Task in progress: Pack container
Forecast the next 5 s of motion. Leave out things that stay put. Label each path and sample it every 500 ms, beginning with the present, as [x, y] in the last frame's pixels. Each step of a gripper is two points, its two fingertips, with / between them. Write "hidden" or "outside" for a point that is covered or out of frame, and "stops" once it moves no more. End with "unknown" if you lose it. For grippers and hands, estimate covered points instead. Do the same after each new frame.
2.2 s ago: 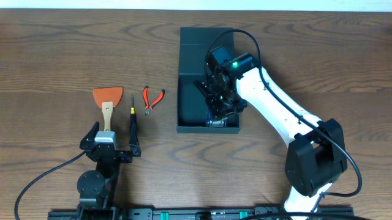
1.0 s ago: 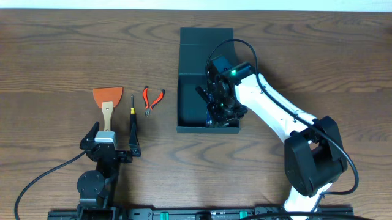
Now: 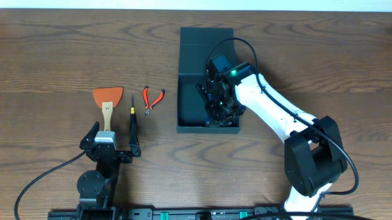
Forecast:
robot's left gripper: [100, 124]/[133, 125] [100, 124]/[133, 125] [100, 124]/[133, 125] [100, 124]/[133, 125] [100, 124]/[133, 125] [100, 123]/[132, 123] [90, 120]/[124, 116] [105, 120]/[136, 116] [115, 125]/[144, 122] [117, 123]/[146, 122] [118, 122]/[146, 121]
robot's right gripper: [211, 123]/[225, 117] [205, 92]/[222, 87] [256, 66]/[290, 67] [286, 62]/[319, 69] stops

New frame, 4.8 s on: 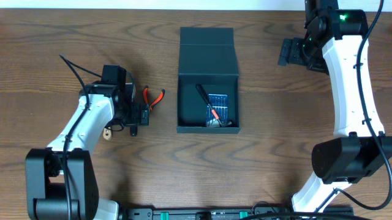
black and yellow screwdriver: [134, 116] [134, 116] [134, 116] [134, 116] [133, 117] [133, 119] [133, 121] [152, 118] [165, 116] stops
robot's left gripper: [117, 121]/[145, 120] [119, 123]/[146, 122] [120, 123]/[147, 122] [120, 124]/[145, 123] [123, 125]/[140, 125] [133, 126]/[134, 126] [133, 129]/[135, 129] [128, 110]/[129, 110] [126, 106]/[135, 106] [117, 109]/[147, 110] [127, 125]/[154, 117]

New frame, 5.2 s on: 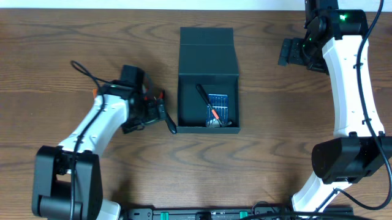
black and yellow screwdriver: [165, 116] [165, 116] [165, 116] [165, 116] [165, 116] [165, 116] [164, 117] [163, 119] [162, 121] [160, 122] [158, 124]
robot's left gripper: [139, 125]/[165, 116] [148, 126]/[173, 114] [148, 129]/[172, 116] [147, 129]/[171, 116] [147, 130]/[171, 117] [148, 128]/[168, 117] [150, 128]/[166, 118] [151, 134]/[168, 124] [150, 137]/[167, 127] [152, 136]/[163, 131] [155, 135]/[161, 132]

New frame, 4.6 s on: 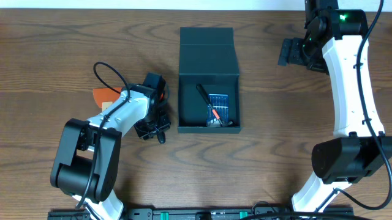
black and yellow screwdriver: [159, 123] [158, 124] [158, 125] [158, 125] [157, 122] [155, 119] [153, 102] [156, 84] [182, 86] [205, 98] [206, 104]
robot's left gripper: [153, 136]/[163, 131] [155, 134]/[161, 132] [158, 132]/[160, 132] [158, 132]/[160, 132] [156, 132]/[158, 131] [155, 127]/[157, 126] [149, 109]/[150, 109] [162, 90]/[163, 90] [186, 92]/[187, 92] [207, 103]/[208, 104] [206, 108]/[207, 109]

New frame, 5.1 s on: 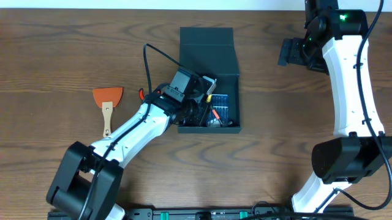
black and yellow screwdriver: [206, 105] [205, 106] [202, 107] [199, 108] [195, 108] [191, 108] stops
robot's left gripper: [206, 109]/[207, 109] [204, 110]/[205, 110] [203, 110]/[206, 111] [202, 109]/[207, 112] [209, 92]/[215, 94] [155, 81]/[173, 83] [131, 85]/[152, 87] [142, 94]/[162, 99] [145, 91]/[164, 99] [145, 100]/[164, 108] [147, 100]/[165, 107]

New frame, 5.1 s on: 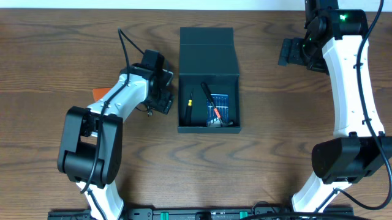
red-handled pliers: [150, 101] [150, 101] [149, 102] [152, 103] [154, 104] [154, 105] [153, 104] [151, 96] [157, 87] [175, 89] [194, 94]
robot's left gripper: [149, 99]/[167, 107] [150, 99]/[169, 108] [150, 101]/[169, 110] [155, 104]/[164, 108] [158, 106]/[160, 107] [158, 106]/[159, 106] [154, 105]/[155, 105] [153, 97]/[153, 97] [151, 82]/[152, 82] [189, 88]/[190, 88] [207, 94]/[207, 95]

